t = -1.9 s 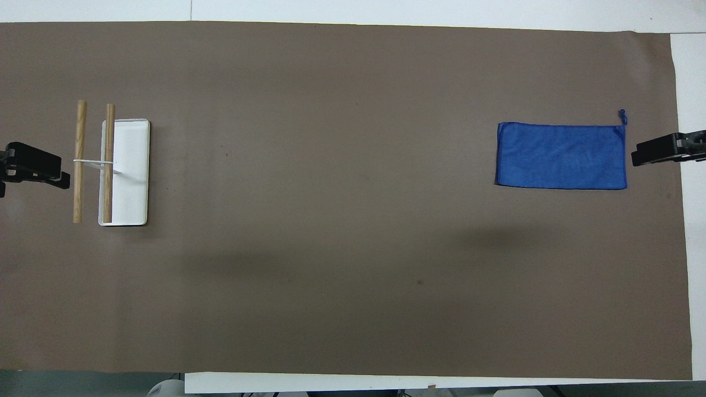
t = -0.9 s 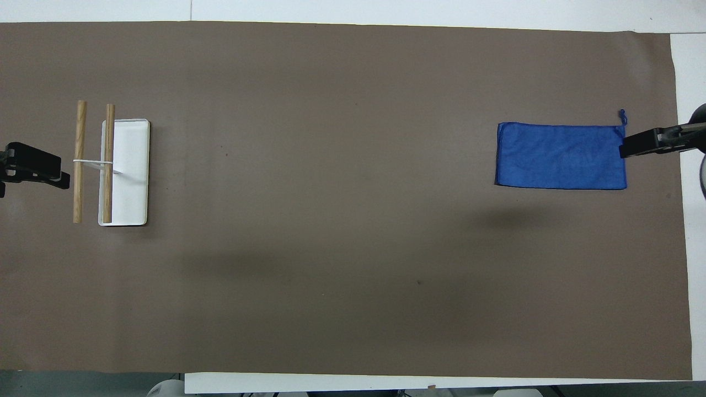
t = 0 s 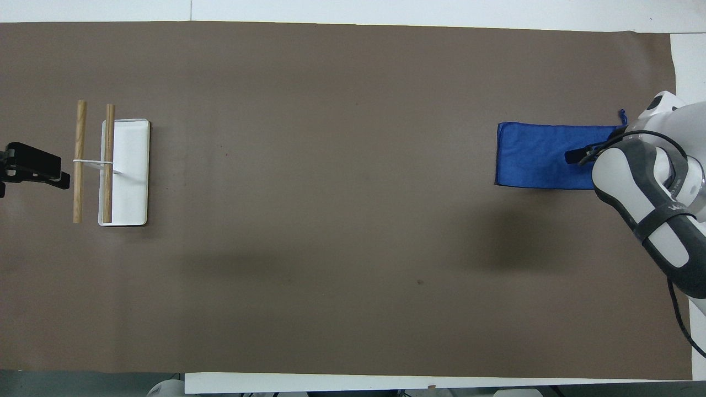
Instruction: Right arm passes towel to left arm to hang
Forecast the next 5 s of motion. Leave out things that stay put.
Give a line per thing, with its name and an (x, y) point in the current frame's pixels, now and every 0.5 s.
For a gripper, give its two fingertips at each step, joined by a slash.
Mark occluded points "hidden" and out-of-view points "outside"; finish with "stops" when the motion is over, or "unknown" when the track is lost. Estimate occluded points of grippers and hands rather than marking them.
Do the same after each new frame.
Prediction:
blue towel: (561, 156) (562, 156) (559, 157) (534, 163) (444, 180) (299, 186) (196, 193) (183, 199) (181, 199) (189, 198) (174, 171)
robot's left gripper: (61, 180)/(0, 188) (61, 180)/(0, 188) (61, 180)/(0, 188) (61, 180)/(0, 188) (61, 180)/(0, 188) (91, 163)/(38, 189) (143, 139)/(127, 193) (160, 150)/(157, 205) (170, 165)/(170, 185) (170, 173)/(170, 175) (165, 159)/(165, 161)
robot's right gripper: (604, 149)/(566, 157) (597, 154)/(561, 162) (583, 156)/(570, 159) (562, 157)/(560, 157) (448, 170)/(446, 169) (306, 167)/(305, 165) (216, 181)/(215, 179) (204, 182)/(203, 180) (203, 183)/(202, 180) (204, 186)/(201, 177) (240, 196)/(213, 152)

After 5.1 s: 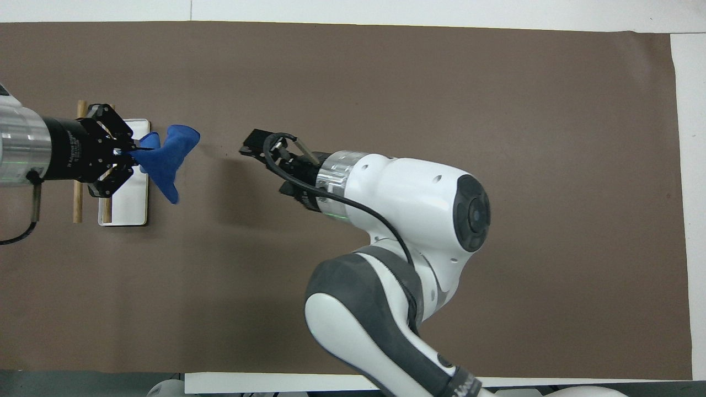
blue towel: (165, 159) (148, 159) (126, 146) (97, 136) (82, 129) (85, 138) (89, 145) (104, 151) stops
robot's left gripper: (147, 150)/(148, 152) (111, 144)/(111, 146) (76, 125)/(76, 126) (27, 102)/(27, 104) (11, 102)/(11, 104) (20, 129)/(19, 132) (25, 148)/(24, 151) (4, 145)/outside (6, 142)/outside (22, 187)/outside (33, 192)/outside
robot's right gripper: (278, 186)/(244, 149) (450, 148)/(415, 136) (617, 163)/(570, 157) (656, 170)/(602, 163) stops

